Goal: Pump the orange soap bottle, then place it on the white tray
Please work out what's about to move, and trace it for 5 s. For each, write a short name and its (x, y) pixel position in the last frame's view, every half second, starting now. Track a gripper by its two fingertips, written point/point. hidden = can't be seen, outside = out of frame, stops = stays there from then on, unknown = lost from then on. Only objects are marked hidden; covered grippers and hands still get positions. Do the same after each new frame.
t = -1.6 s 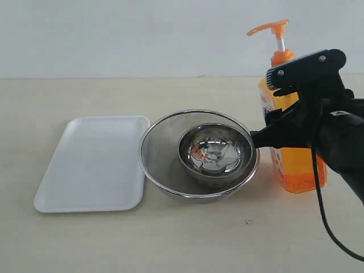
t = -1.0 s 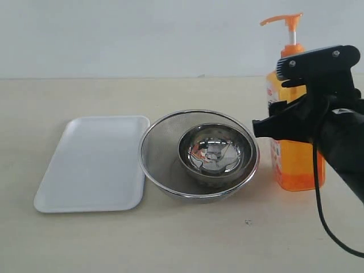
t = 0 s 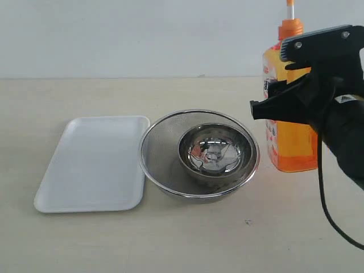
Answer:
orange soap pump bottle: (291, 96) (272, 76) (254, 56) (235, 46) (214, 50) (171, 56) (105, 67) (77, 81) (74, 102) (77, 114) (77, 116)
robot's right gripper: (277, 82)/(322, 73) (281, 42)/(331, 32) (250, 7)/outside outside outside outside (67, 18)/(115, 3) (42, 43)/(85, 28) (49, 87)/(86, 70) (52, 99)/(88, 82) (51, 104)/(86, 85)

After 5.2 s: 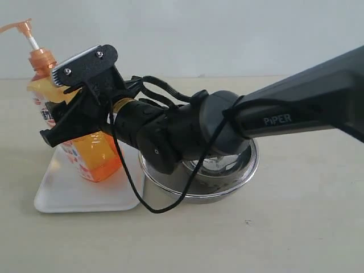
orange soap pump bottle: (77, 117) (78, 119) (81, 124) (85, 130) (87, 134) (87, 134) (87, 134) (89, 125) (93, 120) (90, 119) (88, 117)
robot's right gripper: (52, 106)/(86, 86) (57, 117)/(90, 96) (59, 123)/(92, 101) (73, 150)/(105, 126) (72, 149)/(108, 120) (68, 134)/(101, 110) (68, 134)/(101, 110) (64, 124)/(96, 99) (67, 115)/(100, 93) (59, 110)/(92, 89) (57, 109)/(92, 89)

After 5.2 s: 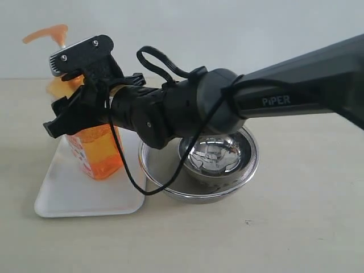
orange soap pump bottle: (86, 117) (103, 115) (100, 111) (94, 117) stops
robot's right gripper: (56, 107)/(92, 88) (71, 98)/(107, 80) (69, 88)/(107, 74) (59, 97)/(98, 81) (56, 93)/(97, 74) (55, 62)/(100, 43) (135, 53)/(136, 52) (179, 46)/(179, 46) (217, 85)/(217, 85) (243, 69)/(243, 69) outside

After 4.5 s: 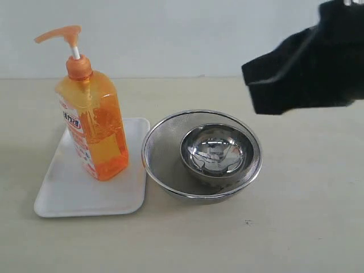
robot's right gripper: (243, 69)/(243, 69) outside outside outside outside stops

